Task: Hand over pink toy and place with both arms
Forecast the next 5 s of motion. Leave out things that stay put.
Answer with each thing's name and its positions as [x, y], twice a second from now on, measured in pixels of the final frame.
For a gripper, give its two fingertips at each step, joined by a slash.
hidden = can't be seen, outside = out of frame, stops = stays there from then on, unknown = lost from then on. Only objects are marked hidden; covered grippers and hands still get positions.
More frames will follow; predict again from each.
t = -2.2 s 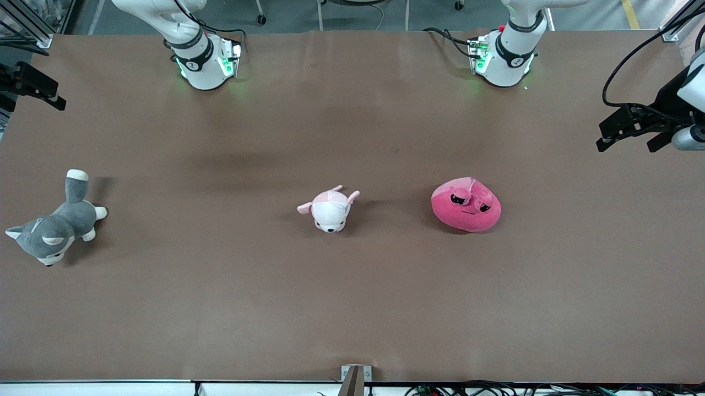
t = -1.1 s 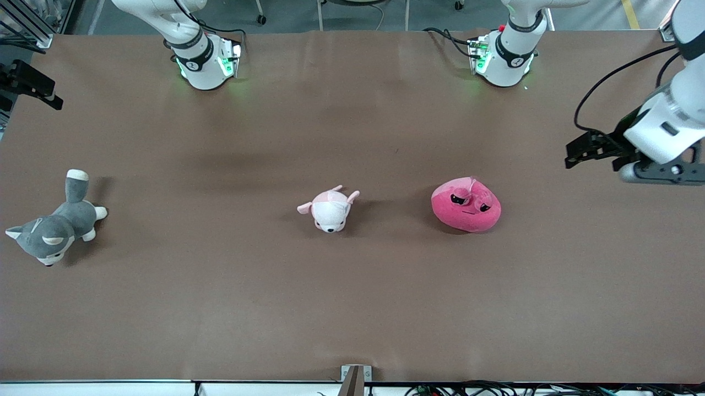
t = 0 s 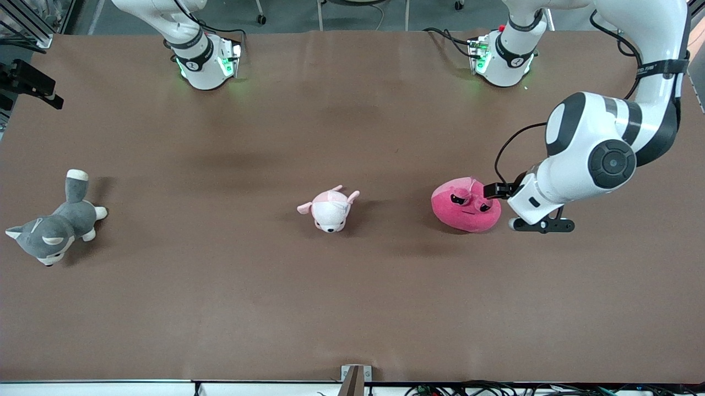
round bright pink plush toy: [466, 205] [466, 205] [466, 205] [464, 204] [458, 202] [433, 190] [384, 169] [335, 147] [307, 135] stops
robot's left gripper: [489, 196]/[524, 197] [481, 199]/[514, 198] [476, 201]/[504, 199] [481, 201]/[491, 201] [481, 203]/[485, 203] [454, 179]/[458, 179] [378, 130]/[382, 129] [323, 115]/[327, 114] [307, 112]/[312, 111] stops
robot's right gripper: [13, 106]/[60, 105] [11, 106]/[59, 105] [12, 105]/[60, 104] [13, 105]/[61, 104] [13, 105]/[61, 104] [13, 106]/[60, 105] [33, 147]/[75, 148] [57, 154]/[93, 165] [140, 138]/[164, 166] [216, 113]/[231, 148] [274, 104]/[285, 139]

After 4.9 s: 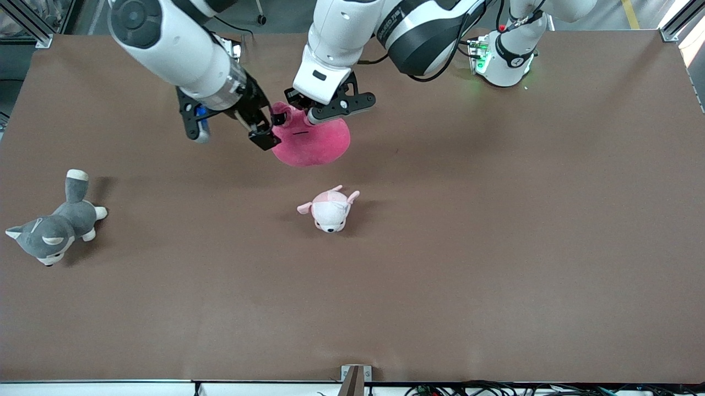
round bright pink plush toy: [310, 135] [311, 136] [312, 136] [308, 138] [277, 153] [230, 175] [198, 190] [197, 201] [193, 204] stops
robot's left gripper: [306, 111]/[310, 110] [306, 111]/[311, 110] [306, 111]/[311, 110] [306, 111]/[311, 110] [298, 111]/[318, 107] [319, 81]/[361, 75] [403, 66]/[449, 62] [474, 66]/[522, 68] [542, 87]/[590, 91] [580, 116]/[627, 118] [600, 122]/[652, 127]
robot's right gripper: [267, 106]/[278, 141] [278, 100]/[289, 134] [280, 106]/[284, 121] [281, 112]/[283, 116] [253, 131]/[255, 136] [193, 160]/[195, 164] [170, 180]/[171, 183] [170, 190]/[175, 197] [129, 197]/[149, 212] [71, 203]/[105, 209] [52, 190]/[91, 192]

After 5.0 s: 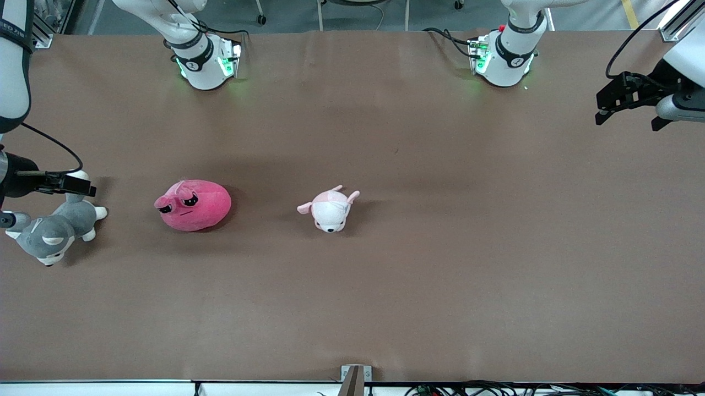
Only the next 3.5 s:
robot's left gripper: [599, 121]/[651, 127] [599, 132]/[651, 139] [611, 132]/[664, 141] [613, 133]/[666, 142] [613, 133]/[666, 142] [611, 134]/[664, 140] [608, 134]/[660, 140] [607, 136]/[658, 138]
robot's right gripper: [53, 190]/[92, 192] [39, 191]/[81, 193] [51, 181]/[91, 183] [43, 157]/[83, 162] [34, 135]/[76, 138] [23, 119]/[67, 123] [25, 117]/[70, 119] [27, 117]/[72, 118]

